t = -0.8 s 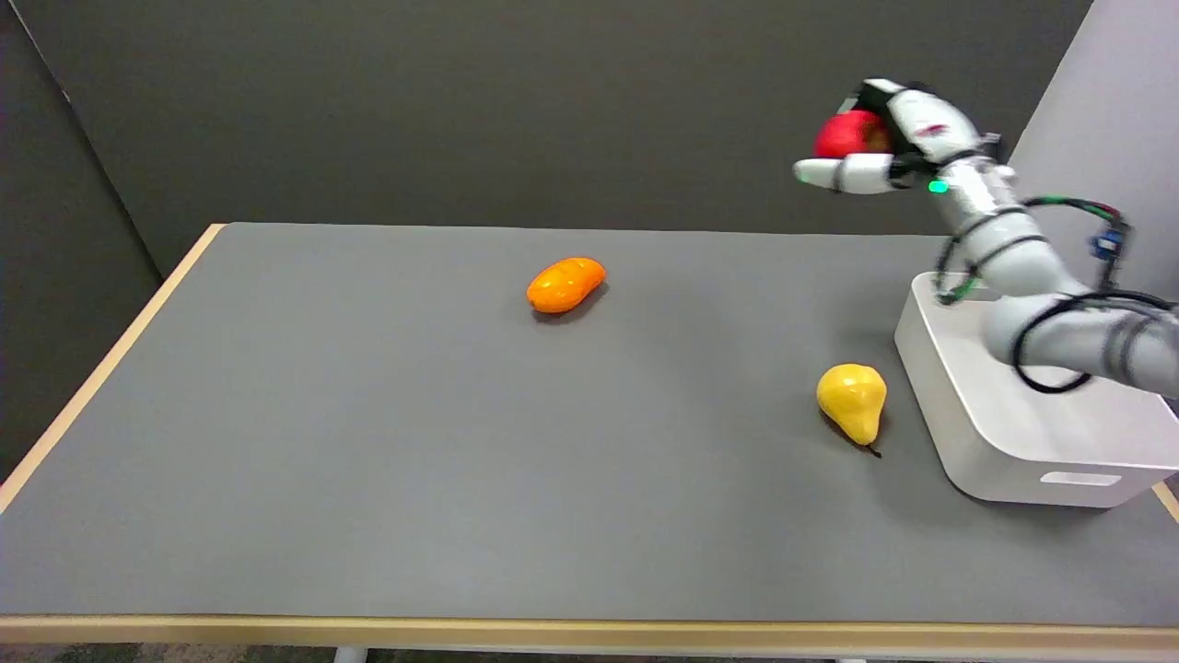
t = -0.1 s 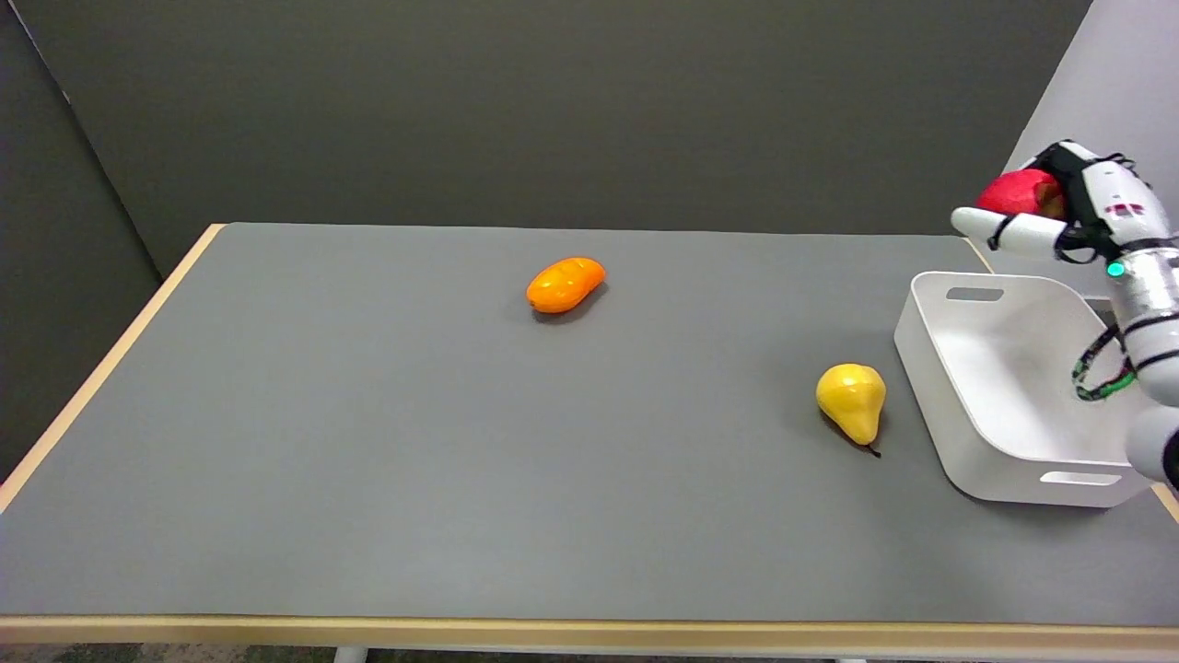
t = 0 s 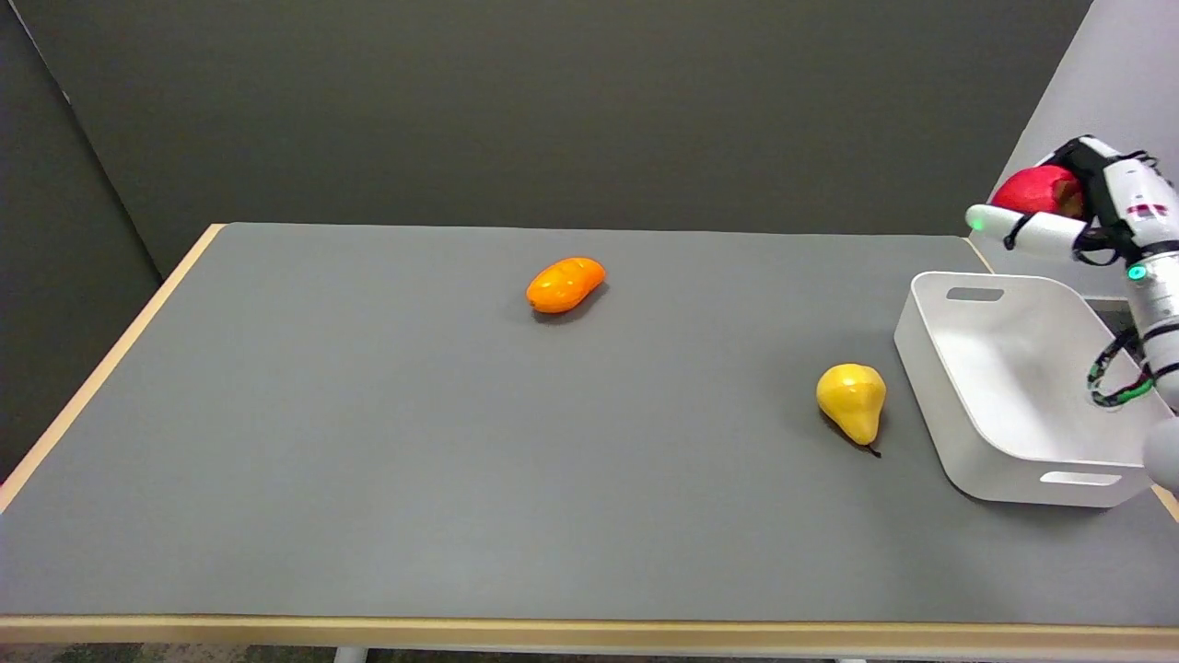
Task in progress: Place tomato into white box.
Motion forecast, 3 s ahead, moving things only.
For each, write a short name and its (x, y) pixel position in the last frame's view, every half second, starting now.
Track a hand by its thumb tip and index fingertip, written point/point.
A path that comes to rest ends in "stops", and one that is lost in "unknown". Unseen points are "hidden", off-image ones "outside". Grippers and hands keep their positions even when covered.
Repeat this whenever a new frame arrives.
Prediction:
red tomato: (1039, 199) (1096, 195) (1122, 267) (1133, 306) (1107, 331) (1081, 356) (1056, 381)
white robot hand: (971, 217)/(1034, 171) (1024, 215)/(1091, 168) (1050, 284)/(1115, 238) (1061, 319)/(1127, 274) (1063, 281)/(1115, 231) (1065, 242)/(1102, 187) (1067, 204)/(1089, 144)

